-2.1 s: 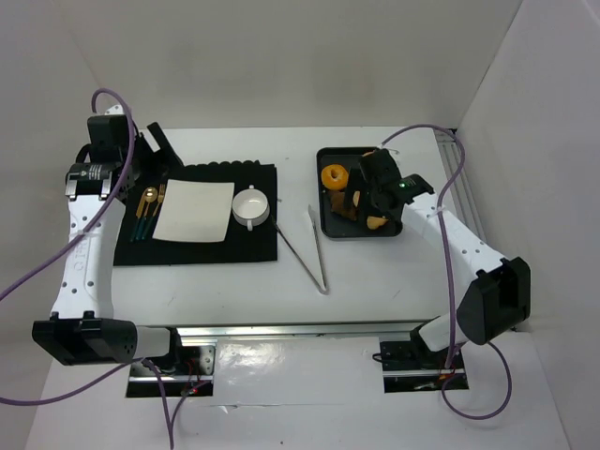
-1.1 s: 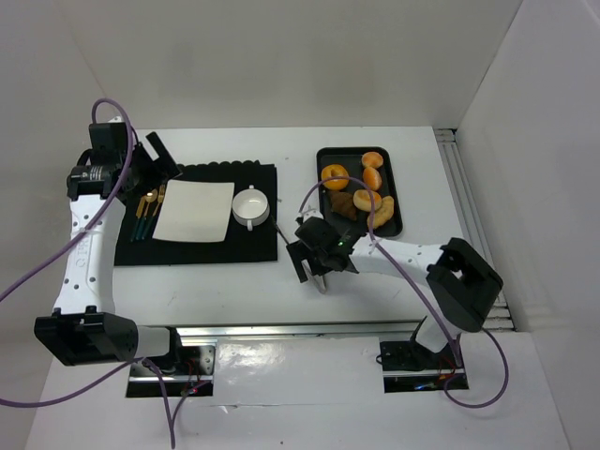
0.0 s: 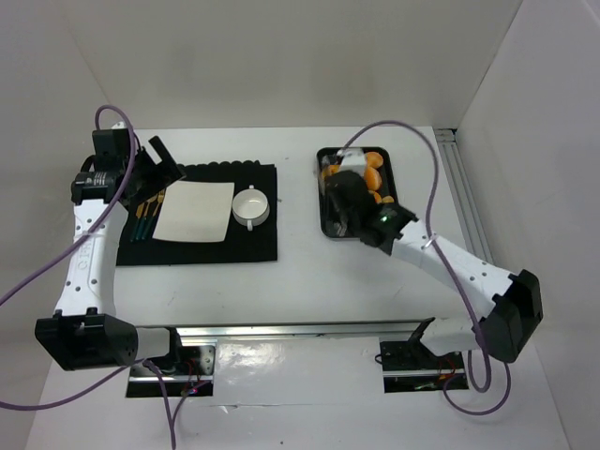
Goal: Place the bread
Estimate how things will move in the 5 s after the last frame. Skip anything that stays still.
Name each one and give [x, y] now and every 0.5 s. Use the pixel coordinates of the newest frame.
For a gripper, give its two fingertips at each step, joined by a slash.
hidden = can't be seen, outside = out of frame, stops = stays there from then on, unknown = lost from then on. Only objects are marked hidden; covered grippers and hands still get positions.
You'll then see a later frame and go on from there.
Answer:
metal tongs: [333, 194] [381, 184] [386, 184] [382, 188] [377, 188] [341, 182] [251, 190] [216, 204] [264, 179] [361, 162] [360, 181]
oval bread roll: [372, 178] [372, 178] [372, 178] [372, 178] [368, 176] [324, 167] [223, 178] [188, 205] stops
robot's left gripper: [155, 192]/[183, 173] [154, 189]/[181, 170] [159, 188]/[186, 170] [159, 187]/[186, 169] [159, 187]/[187, 169] [154, 179]/[182, 160] [147, 175]/[175, 155] [142, 177]/[170, 157] [141, 178]/[169, 158] [142, 173]/[170, 153] [146, 177]/[174, 156]
robot's right gripper: [328, 203]/[338, 202] [385, 188]/[396, 191] [384, 190]/[397, 193] [378, 193]/[393, 196] [381, 194]/[386, 195] [348, 188]/[354, 188] [241, 195]/[247, 192] [214, 218]/[226, 212] [236, 187]/[249, 183] [361, 167]/[375, 169] [360, 186]/[373, 190]

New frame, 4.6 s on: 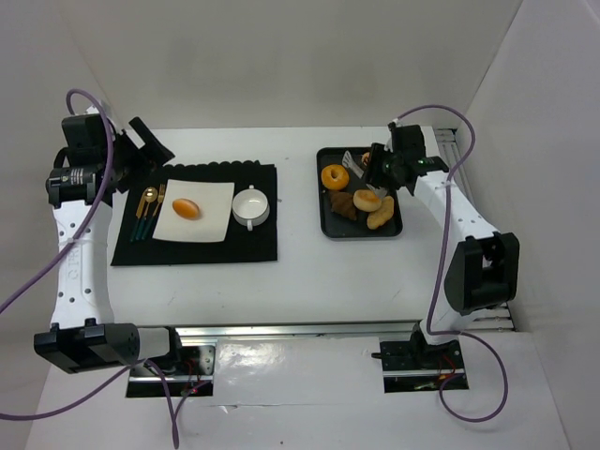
metal tongs: [365, 174] [359, 184] [360, 180] [311, 171] [250, 179] [232, 190] [234, 182] [290, 171] [379, 181] [384, 182] [378, 177]
orange bagel: [335, 177] [334, 177] [336, 170] [280, 164] [218, 176] [204, 189] [207, 191] stops
robot's right gripper: [363, 179]/[376, 182] [357, 189]/[370, 193] [358, 188]/[365, 190] [334, 165]/[341, 167] [239, 187]/[246, 186] [233, 196]/[239, 195] [234, 198]/[246, 196] [277, 159]/[291, 158] [384, 193]/[397, 197] [377, 190]/[390, 195] [375, 182]/[388, 188]

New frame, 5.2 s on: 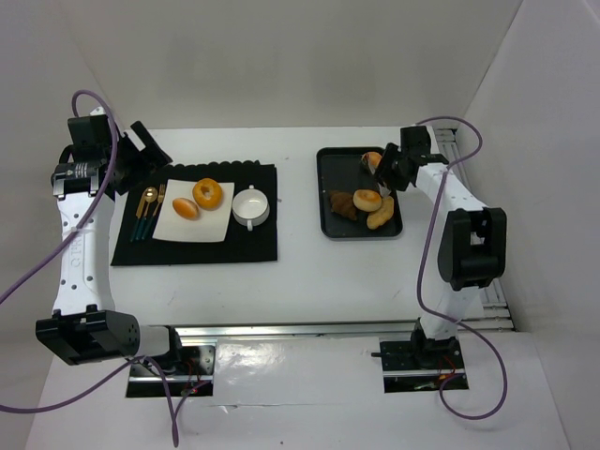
metal tongs: [377, 175] [380, 170] [314, 192] [255, 216] [240, 224] [252, 193] [306, 201] [321, 207] [308, 238] [304, 249] [304, 249]
small round bun: [372, 161] [373, 155] [287, 178] [219, 208] [207, 221] stops
robot's right gripper: [374, 178]/[387, 184] [378, 174]/[385, 177] [318, 189]/[325, 188] [256, 225]/[262, 222] [243, 233]/[252, 228] [248, 208]/[259, 203] [321, 201]/[335, 200] [318, 211]/[331, 210] [299, 249]/[325, 246] [347, 175]/[377, 186] [389, 202]/[416, 217]

